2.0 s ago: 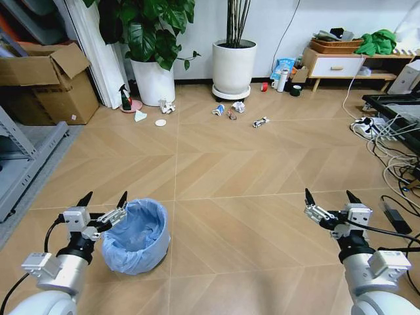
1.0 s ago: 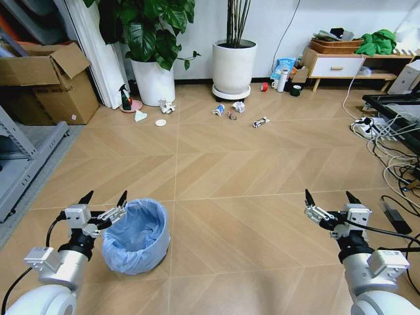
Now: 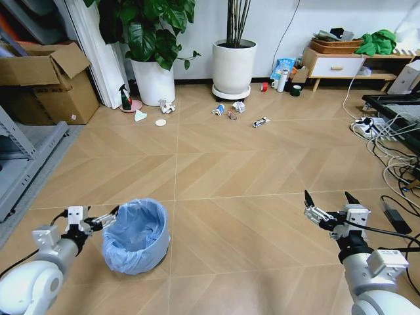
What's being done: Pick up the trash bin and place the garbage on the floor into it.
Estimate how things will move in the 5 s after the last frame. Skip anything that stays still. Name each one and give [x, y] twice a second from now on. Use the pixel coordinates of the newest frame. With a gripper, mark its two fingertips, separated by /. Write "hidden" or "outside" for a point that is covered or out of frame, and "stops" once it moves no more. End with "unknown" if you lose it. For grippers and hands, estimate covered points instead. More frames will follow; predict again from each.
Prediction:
trash bin with blue liner: [136, 236] [136, 236] [136, 236] [137, 235] [138, 235] [137, 226] [136, 214] [135, 206] [138, 206] [140, 207] [141, 208]
white plastic cup lid: [161, 123] [161, 123] [161, 123] [161, 123] [161, 123] [161, 123] [161, 123] [161, 123] [163, 124] [170, 126] [179, 132]
light blue face mask: [140, 116] [140, 116] [140, 116] [140, 116] [140, 116] [140, 116] [140, 116] [141, 116] [143, 117] [149, 119] [157, 124]
crumpled white and brown paper: [167, 107] [167, 107] [167, 107] [167, 107] [167, 107] [167, 107] [167, 107] [168, 107] [170, 108] [176, 110] [185, 114]
robot's left gripper: [92, 210]/[118, 209] [89, 228]/[113, 226] [102, 228]/[124, 226] [105, 229]/[125, 227] [115, 227]/[121, 226] [121, 224]/[121, 224] [106, 204]/[107, 204] [109, 199]/[109, 199] [113, 198]/[113, 198] stops
robot's right gripper: [343, 193]/[308, 192] [334, 195]/[301, 195] [326, 199]/[294, 200] [327, 201]/[295, 201] [325, 201]/[293, 201] [325, 199]/[294, 200] [329, 196]/[298, 195] [330, 198]/[298, 198] stops

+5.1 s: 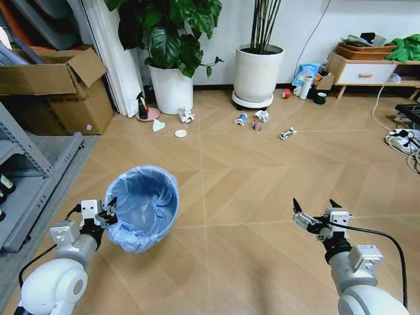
trash bin with blue liner: [142, 208] [142, 208] [143, 208] [143, 208] [144, 208] [144, 208] [144, 209] [143, 211] [140, 218] [138, 217] [136, 215]
white plastic cup lid: [180, 133] [190, 140] [202, 151] [212, 162] [214, 178] [217, 200] [226, 226] [232, 246] stops
light blue face mask: [158, 125] [166, 132] [176, 141] [184, 151] [183, 165] [183, 184] [188, 207] [190, 225] stops
crumpled white and brown paper: [186, 116] [195, 121] [206, 130] [215, 139] [218, 152] [221, 169] [230, 188] [234, 203] stops
robot's left gripper: [116, 200]/[116, 200] [116, 199]/[116, 199] [117, 199]/[117, 199] [117, 199]/[118, 199] [118, 200]/[118, 200] [118, 200]/[118, 200] [119, 201]/[119, 201] [118, 202]/[118, 202] [114, 210]/[114, 210] [111, 208]/[111, 208] [111, 207]/[111, 207]
robot's right gripper: [328, 200]/[296, 200] [328, 200]/[296, 200] [329, 200]/[297, 199] [329, 200]/[297, 200] [329, 200]/[297, 200] [327, 201]/[296, 201] [326, 202]/[295, 202] [320, 204]/[290, 204] [292, 213]/[268, 213] [263, 231]/[244, 233] [245, 230]/[228, 237]

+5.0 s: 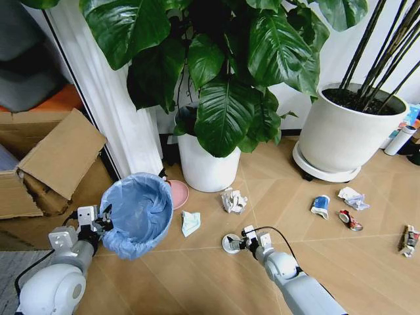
trash bin with blue liner: [136, 215] [138, 214] [138, 213] [138, 213] [140, 217] [141, 220] [142, 223] [145, 226] [144, 224] [138, 221] [134, 220]
white plastic cup lid: [231, 243] [231, 243] [231, 243] [231, 240] [220, 220] [210, 199] [199, 179] [162, 199] [159, 226] [155, 227] [151, 225]
robot's left gripper: [111, 207]/[111, 207] [111, 206]/[112, 206] [112, 206]/[112, 206] [112, 205]/[113, 205] [112, 206]/[112, 206] [110, 210]/[110, 210] [117, 213]/[117, 213] [121, 215]/[121, 215] [121, 214]/[121, 214] [110, 211]/[110, 211] [108, 211]/[108, 211]
robot's right gripper: [245, 230]/[228, 237] [246, 235]/[230, 243] [242, 238]/[230, 244] [238, 240]/[234, 242] [238, 233]/[237, 233] [237, 204]/[237, 204] [208, 173]/[208, 173] [167, 188]/[166, 189] [167, 187]/[156, 199] [211, 164]/[191, 177] [234, 195]/[217, 206]

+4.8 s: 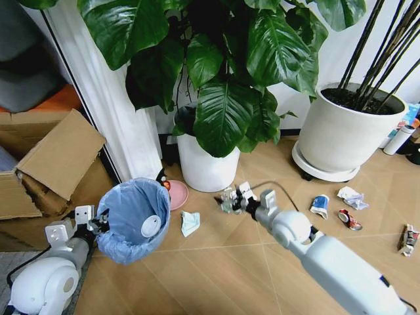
trash bin with blue liner: [133, 220] [135, 219] [136, 218] [138, 217] [139, 217] [140, 217] [140, 217] [141, 218] [145, 220] stops
white plastic cup lid: [151, 226] [152, 224] [154, 223] [155, 223] [157, 222] [157, 222] [157, 222] [158, 223] [162, 226] [165, 229] [165, 229]
light blue face mask: [190, 223] [190, 223] [190, 223] [190, 223] [196, 221] [200, 215] [202, 207] [201, 198] [186, 178] [170, 164] [151, 176]
robot's left gripper: [108, 211]/[108, 211] [109, 210]/[109, 210] [110, 209]/[111, 209] [111, 208]/[111, 208] [113, 208]/[113, 208] [113, 208]/[114, 208] [114, 207]/[114, 207] [113, 208]/[113, 208] [116, 209]/[116, 209] [126, 210]/[126, 210] [126, 208]/[126, 208]
robot's right gripper: [232, 182]/[214, 193] [207, 209]/[193, 222] [201, 216]/[187, 228] [192, 219]/[179, 231] [202, 220]/[188, 231] [197, 223]/[190, 228] [197, 221]/[197, 221] [203, 203]/[203, 203] [209, 180]/[208, 180] [163, 178]/[163, 178] [137, 191]/[134, 194]

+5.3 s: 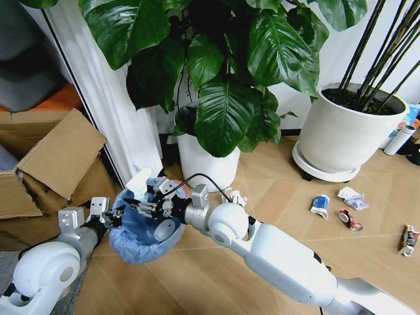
light blue face mask: [140, 183] [143, 189] [141, 191] [147, 210] [153, 228] [152, 227] [151, 226] [152, 227] [154, 228] stops
robot's right gripper: [138, 189]/[127, 199] [145, 192]/[124, 212] [143, 193]/[122, 213] [151, 190]/[132, 209] [159, 188]/[141, 208] [201, 164]/[182, 176] [242, 185]/[224, 192] [232, 192]/[215, 197] [238, 196]/[222, 201] [239, 199]/[223, 204] [237, 202]/[230, 204]

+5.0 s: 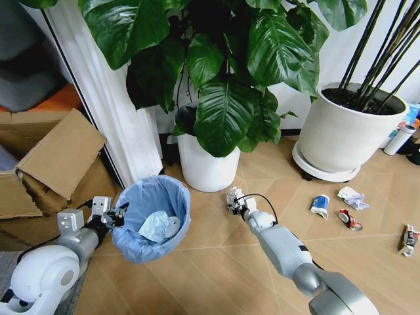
crumpled white and brown paper: [236, 199] [242, 200] [242, 193] [236, 191] [214, 176] [178, 172] [155, 177] [153, 197] [156, 220] [159, 220] [161, 224]
robot's right gripper: [237, 202]/[230, 204] [236, 204]/[236, 204] [236, 197]/[235, 197] [229, 198]/[229, 198] [212, 185]/[212, 185] [178, 181]/[178, 181] [150, 191]/[150, 192] [146, 201]/[141, 206] [163, 183]/[148, 198] [230, 176]/[210, 188] [280, 195]/[258, 204]

